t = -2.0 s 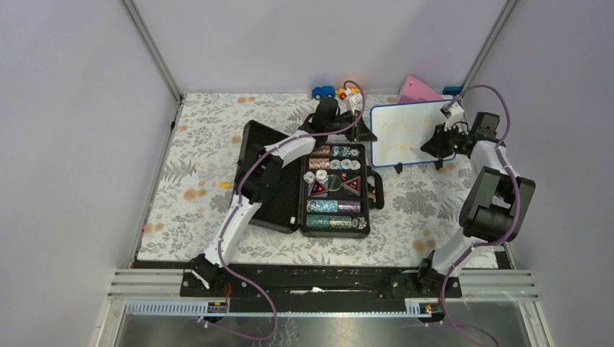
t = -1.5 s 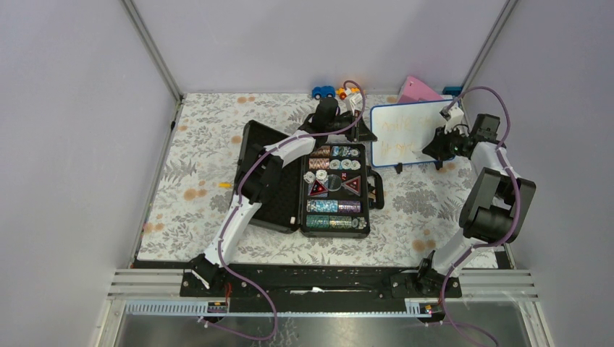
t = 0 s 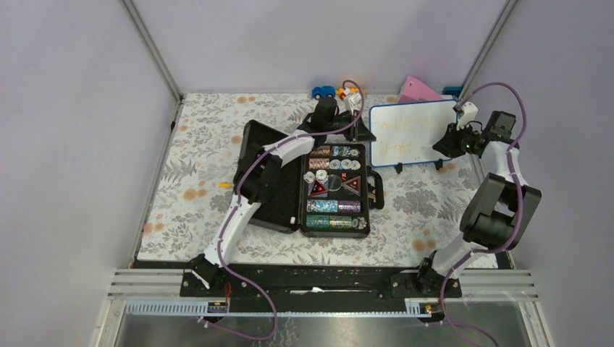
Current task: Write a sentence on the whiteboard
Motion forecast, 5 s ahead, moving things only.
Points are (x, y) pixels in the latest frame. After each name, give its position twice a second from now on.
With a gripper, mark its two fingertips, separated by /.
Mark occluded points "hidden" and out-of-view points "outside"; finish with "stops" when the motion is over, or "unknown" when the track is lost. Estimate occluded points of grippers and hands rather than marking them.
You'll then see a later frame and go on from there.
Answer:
white marker pen: (434, 147) (433, 149) (432, 150) (432, 150) (432, 148) (431, 145) (427, 143) (417, 141) (415, 142) stops
robot's left gripper: (374, 137)/(375, 137) (374, 137)/(375, 137) (374, 137)/(375, 137) (374, 137)/(375, 137) (373, 137)/(375, 137) (362, 130)/(373, 132) (325, 85)/(339, 90) (216, 99)/(234, 100) (186, 164)/(198, 169) (206, 177)/(211, 188) (221, 182)/(221, 193)
robot's right gripper: (434, 146)/(435, 146) (432, 148)/(434, 148) (431, 148)/(433, 148) (432, 148)/(433, 148) (432, 149)/(433, 148) (431, 144)/(432, 143) (427, 142)/(428, 141) (415, 140)/(416, 139) (415, 140)/(416, 139) (410, 141)/(411, 140) (410, 141)/(411, 140)

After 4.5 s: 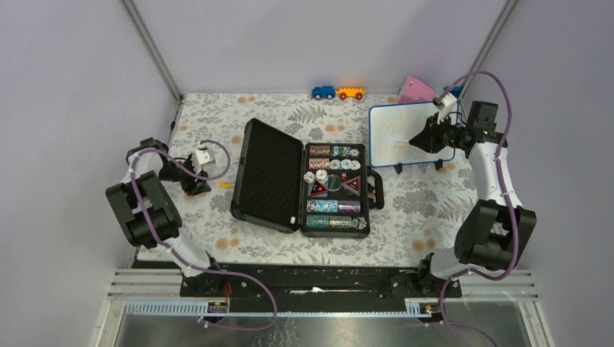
white marker pen: (411, 142) (411, 142) (409, 142) (398, 143) (374, 138) (354, 137) (342, 140) (329, 142) stops
orange marker cap: (224, 185) (224, 185) (222, 184) (205, 178) (221, 158) (249, 149) (272, 149) (296, 149) (300, 150) stops
robot's left gripper: (208, 177)/(212, 188) (221, 182)/(222, 193) (222, 182)/(222, 186) (204, 181)/(205, 183) (215, 156)/(216, 159) (267, 152)/(267, 154) (287, 146)/(287, 148) (294, 150)/(294, 152) stops
robot's right gripper: (410, 141)/(411, 140) (410, 141)/(411, 140) (410, 141)/(411, 141) (402, 143)/(403, 142) (373, 139)/(373, 138) (343, 134)/(343, 133) (333, 136)/(333, 135) (330, 141)/(330, 140) stops

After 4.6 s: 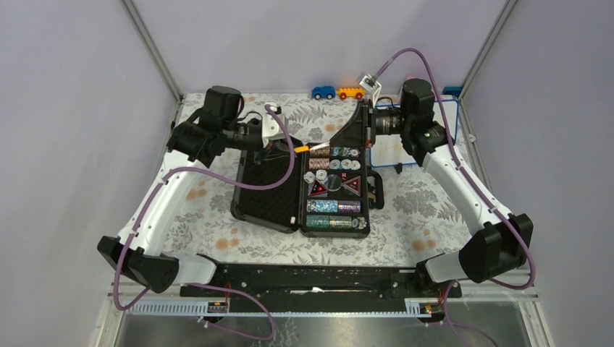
orange marker cap: (300, 150) (300, 151) (302, 153) (303, 153) (304, 153) (305, 153) (311, 150) (310, 150) (311, 150) (308, 152) (312, 143)
robot's left gripper: (296, 150)/(296, 153) (295, 153)/(295, 155) (297, 154)/(297, 156) (298, 154)/(298, 157) (299, 155)/(300, 157) (300, 155)/(300, 157) (304, 152)/(305, 154) (304, 150)/(305, 153) (306, 151)/(306, 154) (305, 154)/(305, 156) (310, 143)/(312, 154)

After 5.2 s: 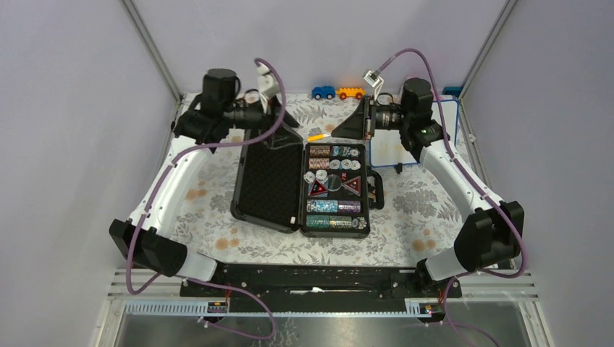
white marker pen: (330, 134) (329, 129) (328, 129) (326, 132) (325, 134) (324, 134) (323, 135) (320, 138) (352, 135) (395, 167) (415, 207)
orange marker cap: (315, 137) (314, 131) (313, 131) (311, 134) (309, 136) (309, 137) (308, 137) (304, 141) (337, 137) (381, 170) (404, 214)
robot's left gripper: (299, 125)/(303, 138) (296, 129)/(294, 130) (304, 133)/(303, 132) (307, 136)/(306, 135) (309, 137)/(308, 137) (309, 138)/(309, 137) (309, 138)/(309, 138) (309, 141)/(309, 141) (296, 129)/(298, 129) (288, 131)/(296, 135) (290, 137)/(298, 141)
robot's right gripper: (331, 133)/(331, 133) (331, 125)/(331, 125) (328, 128)/(328, 128) (327, 130)/(326, 130) (324, 134)/(324, 134) (323, 134)/(323, 134) (321, 135)/(321, 135) (318, 138)/(318, 138) (350, 128)/(350, 128) (408, 164)/(409, 164) (414, 214)/(415, 213)

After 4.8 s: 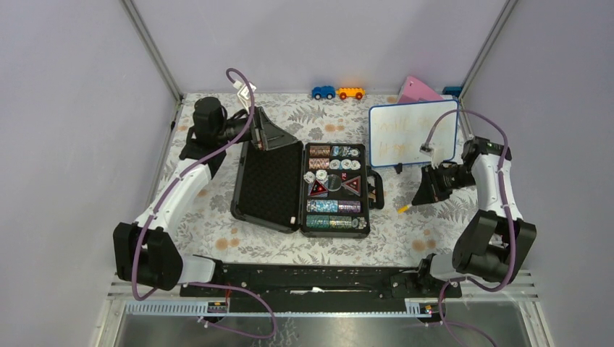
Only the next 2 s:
white marker pen: (416, 202) (413, 217) stops
orange marker cap: (404, 208) (404, 225) (406, 226) (411, 227) (411, 227)
robot's left gripper: (290, 135)/(297, 139) (291, 138)/(298, 142) (290, 139)/(298, 143) (285, 138)/(294, 141) (232, 115)/(250, 113)
robot's right gripper: (413, 203)/(414, 202) (412, 217)/(413, 217) (411, 213)/(416, 213) (414, 200)/(427, 200) (426, 149)/(446, 144)

